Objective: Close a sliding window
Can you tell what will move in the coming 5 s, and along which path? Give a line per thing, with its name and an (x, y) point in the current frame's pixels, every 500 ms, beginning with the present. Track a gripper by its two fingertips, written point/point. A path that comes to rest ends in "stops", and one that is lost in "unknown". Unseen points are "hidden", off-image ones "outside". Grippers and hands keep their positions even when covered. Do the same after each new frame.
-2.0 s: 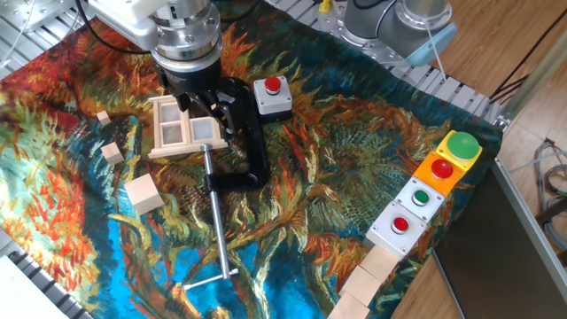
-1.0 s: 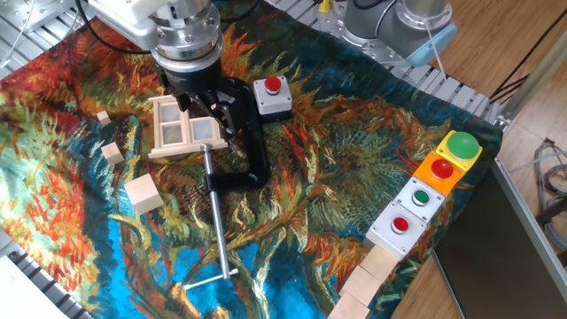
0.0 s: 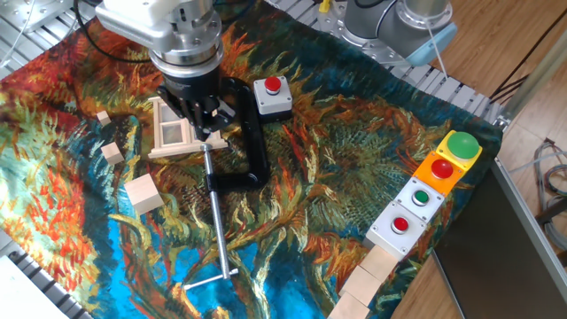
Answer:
gripper: (205, 136)/(205, 135) (202, 133)/(201, 132) (202, 120)/(202, 120) (204, 122)/(202, 121) (204, 117)/(201, 117) (196, 121)/(193, 120) (195, 128)/(192, 128) (193, 130)/(187, 130) (195, 133)/(190, 133) (197, 124)/(192, 124) (199, 127)/(193, 126)

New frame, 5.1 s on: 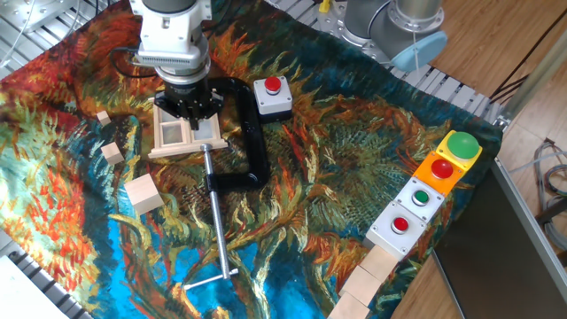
gripper: (200, 127)/(193, 127) (201, 128)/(195, 127) (206, 129)/(201, 129) stops

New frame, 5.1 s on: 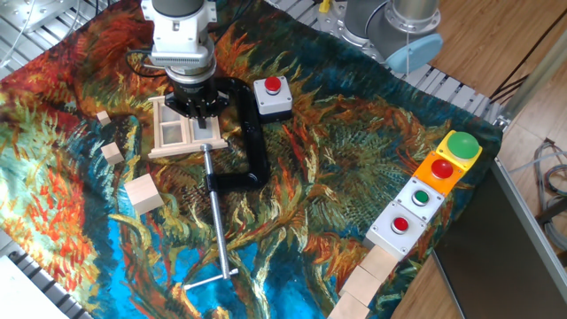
wooden sliding window sash: (203, 130) (203, 130) (203, 130) (203, 130) (203, 129) (203, 128) (202, 125) (202, 120) (202, 115) stops
gripper: (205, 126)/(204, 126) (204, 125)/(203, 125) (204, 125)/(204, 125) (205, 125)/(204, 125) (205, 124)/(204, 124) (205, 123)/(204, 123) (205, 119)/(204, 119) (206, 112)/(206, 112) (206, 107)/(206, 107) (207, 108)/(206, 108) (204, 113)/(203, 113)

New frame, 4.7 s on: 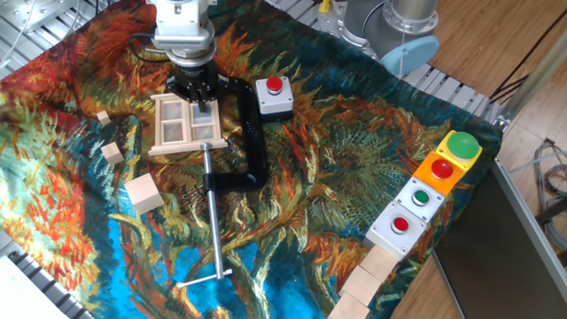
gripper: (205, 110)/(204, 110) (203, 113)/(203, 113) (202, 109)/(202, 109) (202, 103)/(202, 103) (205, 103)/(204, 103) (207, 102)/(206, 102) (206, 106)/(206, 106) (225, 123)/(225, 123) (230, 121)/(229, 121) (241, 127)/(240, 127) (242, 143)/(242, 144)

